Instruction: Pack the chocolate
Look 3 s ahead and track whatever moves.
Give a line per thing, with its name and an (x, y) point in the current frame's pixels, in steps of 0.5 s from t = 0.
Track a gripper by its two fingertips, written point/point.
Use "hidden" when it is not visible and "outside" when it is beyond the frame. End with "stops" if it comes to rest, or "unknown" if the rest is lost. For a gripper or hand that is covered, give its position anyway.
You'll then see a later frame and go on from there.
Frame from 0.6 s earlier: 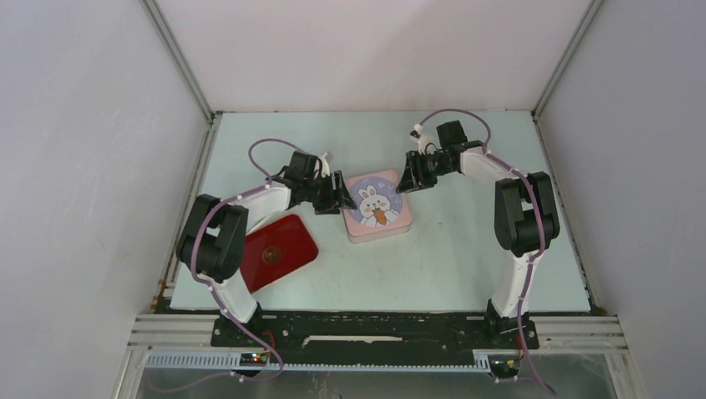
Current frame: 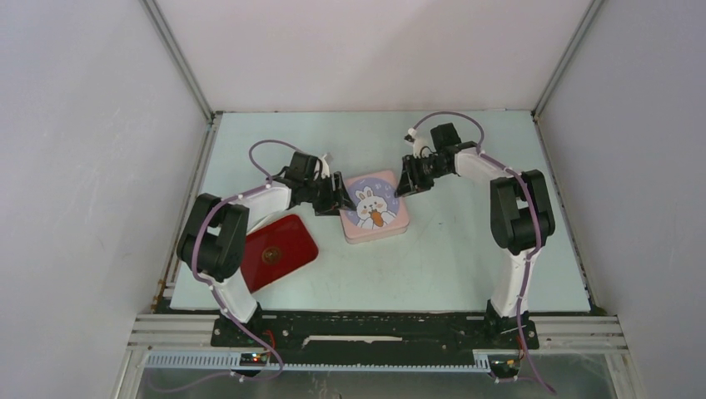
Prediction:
robot's left gripper: (341, 213)/(355, 208) (329, 199)/(346, 195) (348, 181)/(348, 181) (347, 182)/(347, 181) (344, 148)/(344, 148) (356, 179)/(356, 179) (324, 146)/(330, 146)
robot's right gripper: (395, 196)/(401, 195) (400, 188)/(407, 188) (382, 167)/(385, 167) (375, 172)/(378, 174) (398, 170)/(402, 171) (388, 198)/(391, 200) (429, 166)/(446, 162)

